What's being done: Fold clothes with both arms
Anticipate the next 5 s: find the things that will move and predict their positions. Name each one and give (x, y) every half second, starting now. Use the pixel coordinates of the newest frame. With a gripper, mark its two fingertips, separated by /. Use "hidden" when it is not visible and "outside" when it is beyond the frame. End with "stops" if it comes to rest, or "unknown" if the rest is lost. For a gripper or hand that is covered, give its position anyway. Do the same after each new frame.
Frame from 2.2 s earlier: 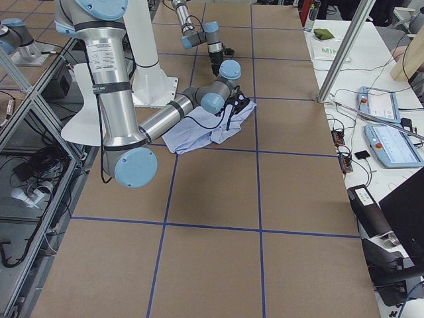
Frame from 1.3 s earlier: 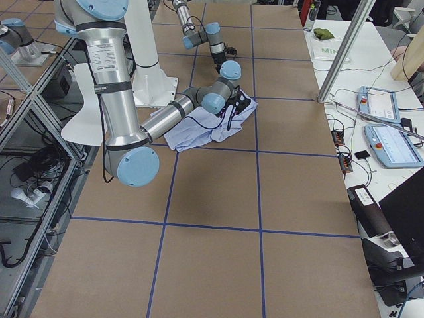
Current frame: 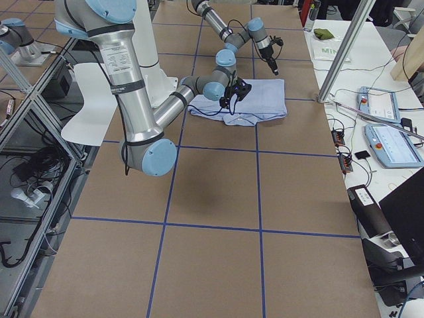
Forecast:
robot's left gripper: (275, 74)/(277, 76) (264, 57)/(267, 59) (264, 55)/(267, 57) (264, 53)/(267, 55) (265, 52)/(268, 53) (263, 48)/(266, 50) stops
robot's right gripper: (238, 97)/(227, 109) (225, 94)/(220, 106) (220, 104)/(219, 115) (224, 118)/(226, 127) (223, 119)/(224, 129) (217, 106)/(212, 117) (210, 100)/(198, 108) (204, 100)/(191, 106) (205, 102)/(191, 108) (205, 104)/(192, 109) (203, 106)/(194, 110)

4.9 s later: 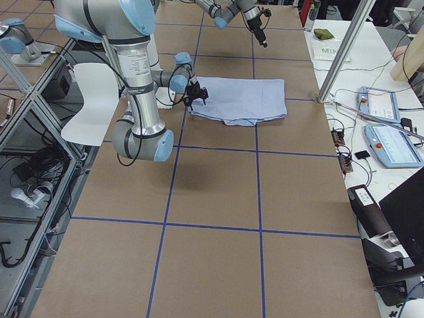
robot's left gripper: (262, 45)/(265, 48) (262, 46)/(265, 48) (261, 46)/(265, 48) (261, 46)/(265, 48) (261, 46)/(265, 48) (261, 46)/(265, 48) (260, 44)/(263, 46) (249, 51)/(255, 51) (213, 65)/(220, 64) (195, 73)/(201, 73) (194, 78)/(199, 78)
robot's right gripper: (204, 105)/(193, 110) (200, 106)/(196, 108) (201, 105)/(191, 109) (200, 104)/(187, 109) (200, 106)/(188, 111) (199, 107)/(190, 111) (196, 108)/(196, 108) stops

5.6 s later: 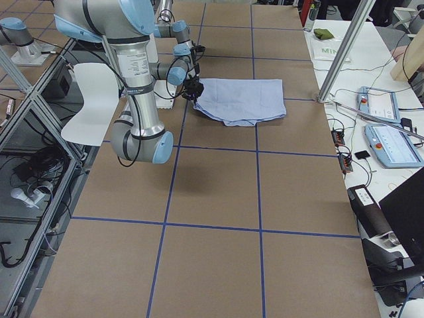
robot's left gripper: (195, 81)/(198, 81) (197, 80)/(197, 80) (193, 68)/(193, 68) (200, 52)/(200, 51) (220, 54)/(220, 54) (234, 55)/(234, 55) (250, 67)/(250, 67) (263, 69)/(266, 70) (266, 59)/(273, 61) (265, 43)/(268, 46) (266, 20)/(263, 25)
robot's right gripper: (196, 104)/(196, 104) (196, 104)/(196, 104) (193, 96)/(192, 96) (203, 86)/(203, 86) (226, 84)/(226, 84) (240, 87)/(240, 87) (250, 94)/(250, 94) (266, 103)/(260, 107) (280, 101)/(269, 110) (285, 115)/(278, 128) (277, 150)/(278, 167)

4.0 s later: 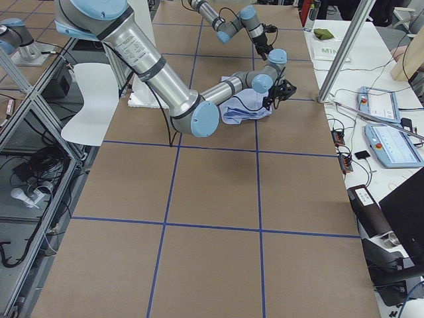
robot's left gripper: (266, 59)/(273, 60) (265, 42)/(267, 45) (266, 19)/(263, 25) outside/(259, 6) outside outside stops
robot's right gripper: (280, 101)/(269, 111) (285, 116)/(278, 130) (276, 151)/(277, 169) (261, 176)/(264, 196) (248, 186)/(252, 208) (238, 187)/(240, 209) (234, 189)/(235, 211) (236, 187)/(235, 208) (235, 186)/(234, 207) (236, 183)/(235, 204) (236, 178)/(236, 199)

